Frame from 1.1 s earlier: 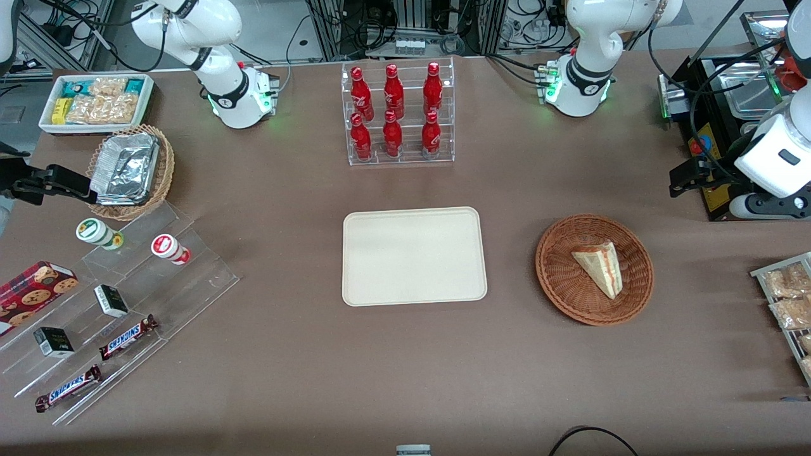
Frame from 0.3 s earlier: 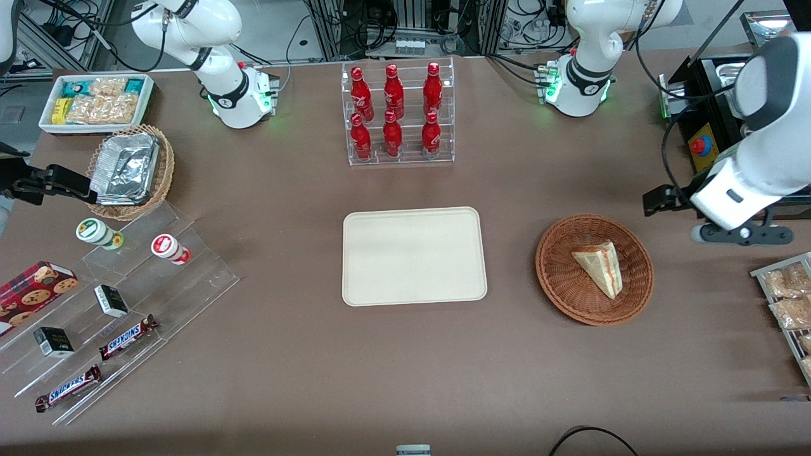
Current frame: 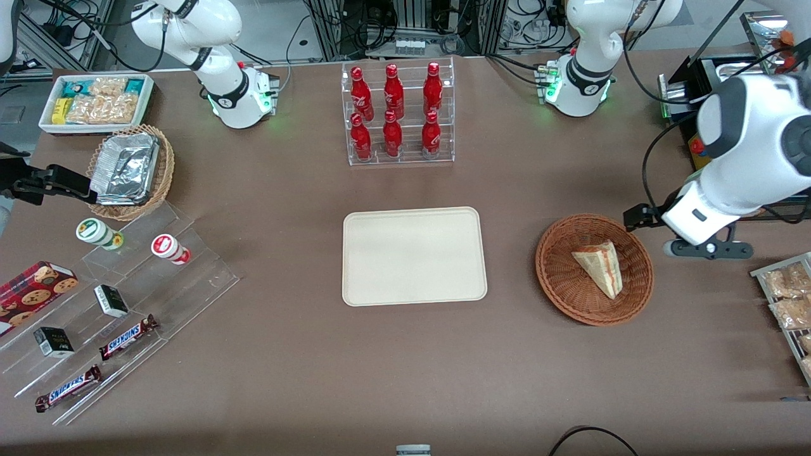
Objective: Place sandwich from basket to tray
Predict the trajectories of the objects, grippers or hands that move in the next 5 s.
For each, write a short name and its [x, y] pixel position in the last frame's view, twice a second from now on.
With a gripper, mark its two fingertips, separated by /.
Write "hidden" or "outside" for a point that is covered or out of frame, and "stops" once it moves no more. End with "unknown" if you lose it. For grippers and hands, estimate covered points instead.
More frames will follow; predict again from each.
triangular sandwich: [601, 267] [601, 267] [601, 267] [601, 267] [601, 267] [601, 267] [601, 267] [597, 267] [570, 271] [511, 271] [448, 265]
gripper: [629, 228]/[673, 230] [610, 240]/[650, 242] [602, 251]/[636, 240] [600, 259]/[627, 239] [595, 260]/[621, 240] [589, 266]/[614, 247] [593, 260]/[605, 252] [600, 257]/[607, 253] [566, 260]/[572, 257] [503, 265]/[509, 264] [441, 253]/[446, 252]

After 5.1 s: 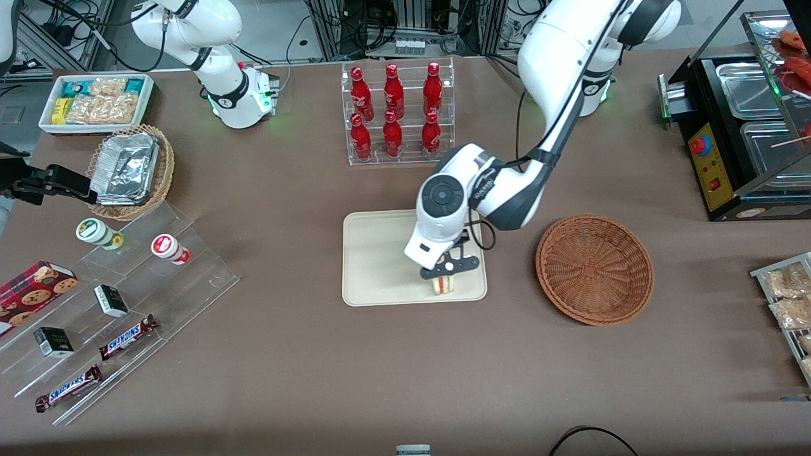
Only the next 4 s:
gripper: [436, 251]/[442, 250] [424, 245]/[430, 243] [419, 248]/[427, 245] [404, 255]/[435, 246] [413, 262]/[450, 252] [456, 258]/[497, 247] [537, 256]/[580, 247] [588, 233]/[634, 227] [638, 196]/[686, 197]

